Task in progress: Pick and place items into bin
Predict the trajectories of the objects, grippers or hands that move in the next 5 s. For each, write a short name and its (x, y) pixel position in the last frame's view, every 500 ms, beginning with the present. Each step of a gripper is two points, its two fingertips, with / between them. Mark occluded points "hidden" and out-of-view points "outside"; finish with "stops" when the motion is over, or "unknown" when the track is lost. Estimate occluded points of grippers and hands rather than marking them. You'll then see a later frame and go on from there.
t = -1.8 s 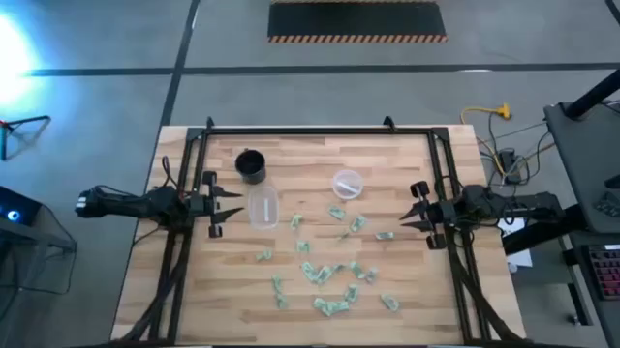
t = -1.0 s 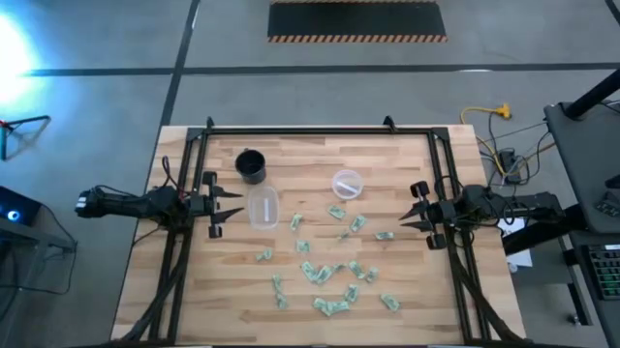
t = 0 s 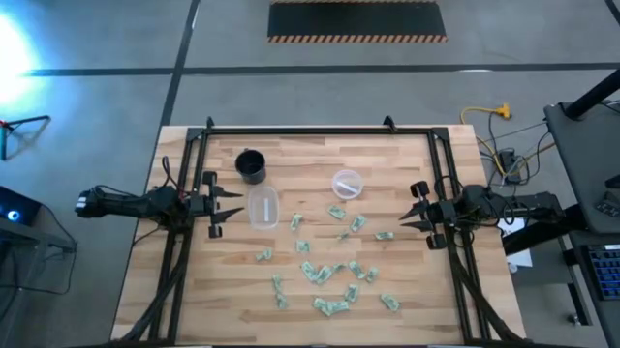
robot's left gripper: (245, 198)/(246, 208) (245, 199)/(246, 209) (244, 198)/(245, 208) (243, 197)/(243, 207) (242, 195)/(242, 205) (241, 190)/(241, 199) (242, 190)/(242, 200) (256, 214)/(255, 223) (279, 228)/(276, 239) (296, 234)/(295, 244) (271, 255)/(272, 265)
robot's right gripper: (400, 224)/(399, 221) (400, 224)/(399, 221) (401, 223)/(400, 220) (404, 221)/(402, 218) (401, 222)/(400, 219) (398, 222)/(397, 219) (390, 222)/(389, 220) stops

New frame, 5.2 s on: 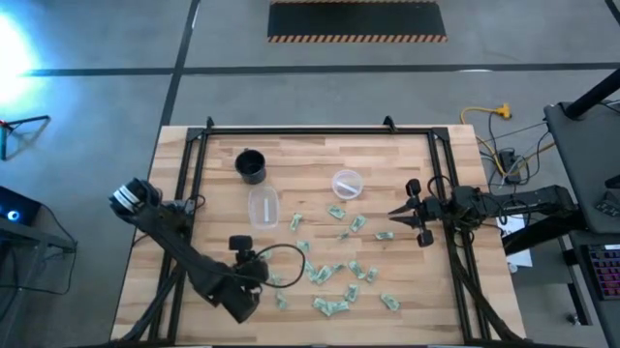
green wrapped candy: (263, 255) (263, 255) (263, 255) (263, 255) (264, 255) (265, 255) (265, 239) (264, 209) (267, 209) (260, 217) hidden
robot's left gripper: (262, 258)/(263, 267) (253, 253)/(256, 262) (257, 253)/(258, 262) (258, 253)/(260, 262) (259, 255)/(260, 260) (261, 257)/(261, 258) (266, 235)/(266, 235) (260, 212)/(260, 213) (261, 210)/(261, 211) (262, 206)/(264, 212) (266, 206)/(268, 212)
robot's right gripper: (389, 217)/(389, 214) (389, 219)/(388, 216) (389, 219)/(388, 216) (389, 220)/(388, 217) (389, 221)/(388, 218) (388, 221)/(387, 218) (387, 222)/(386, 219) (387, 222)/(386, 219) (387, 222)/(386, 219) (386, 223)/(385, 220) (382, 231)/(382, 229)

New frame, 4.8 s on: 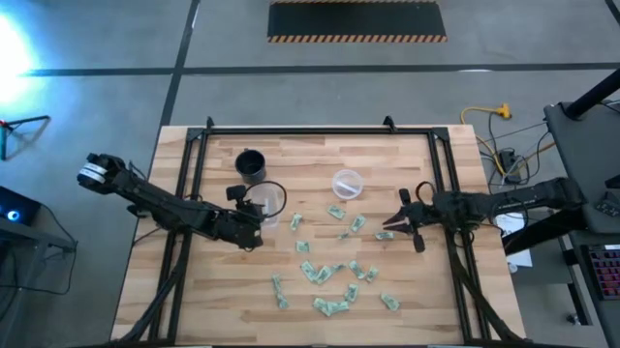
green wrapped candy: (385, 236) (385, 236) (385, 236) (385, 236) (383, 234) (376, 225) (368, 217) (360, 205) (351, 185) (346, 185) (345, 188)
robot's right gripper: (383, 228)/(383, 226) (381, 232)/(381, 228) (380, 237)/(380, 229) (377, 239)/(376, 228) (378, 238)/(378, 229) (379, 234)/(379, 232) (373, 229)/(373, 229) (357, 200)/(357, 200) (352, 183)/(352, 183) (345, 183)/(345, 182) (344, 185)/(345, 177)

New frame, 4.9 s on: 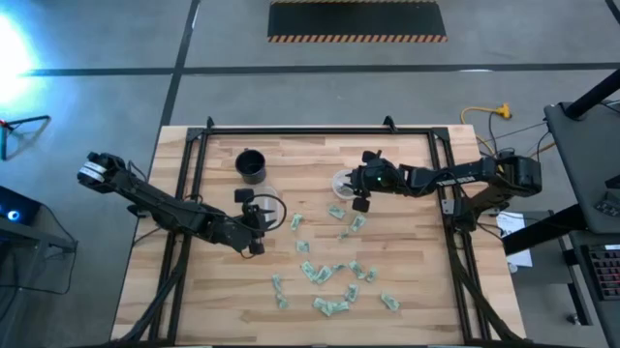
robot's left gripper: (274, 211)/(275, 218) (277, 250)/(276, 257) (280, 280)/(277, 286) (279, 283)/(275, 289) (278, 285)/(274, 291) (280, 283)/(276, 288) (282, 282)/(279, 286) (280, 273)/(280, 274) (276, 233)/(275, 234) (263, 205)/(263, 206) (268, 212)/(268, 218)
robot's right gripper: (344, 184)/(346, 177) (358, 208)/(358, 200) (368, 229)/(367, 222) (369, 230)/(368, 224) (369, 230)/(368, 225) stops

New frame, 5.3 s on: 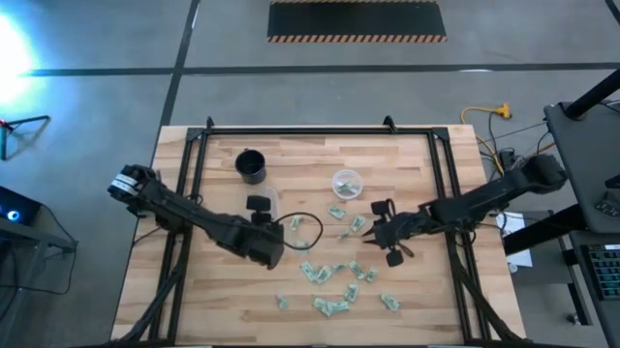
green wrapped candy: (343, 235) (343, 235) (343, 235) (344, 235) (344, 234) (344, 210) (346, 187) stops
robot's left gripper: (273, 219)/(273, 225) (276, 222)/(277, 229) (277, 222)/(277, 229) (276, 223)/(277, 229) (276, 223)/(277, 230) (276, 223)/(276, 230) (276, 223)/(277, 230) (277, 225)/(277, 231) (288, 247)/(287, 254) (301, 225)/(301, 231) (299, 224)/(298, 231)
robot's right gripper: (362, 240)/(361, 237) (352, 241)/(351, 233) (345, 239)/(343, 230) (344, 238)/(343, 232) (346, 233)/(346, 233) (346, 205)/(346, 205) (350, 185)/(351, 184) (350, 188)/(352, 181) (355, 216)/(354, 207) (358, 221)/(357, 213) (359, 222)/(358, 213)

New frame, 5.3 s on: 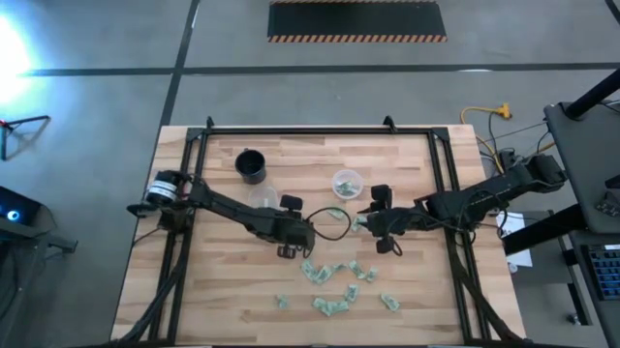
robot's left gripper: (299, 219)/(298, 228) (295, 221)/(294, 230) (295, 218)/(295, 225) (295, 218)/(295, 219) (297, 219)/(297, 219) (296, 211)/(295, 220) (295, 210)/(294, 221) (295, 209)/(295, 217) (296, 213)/(296, 214) (288, 209)/(288, 209) (266, 205)/(266, 205)

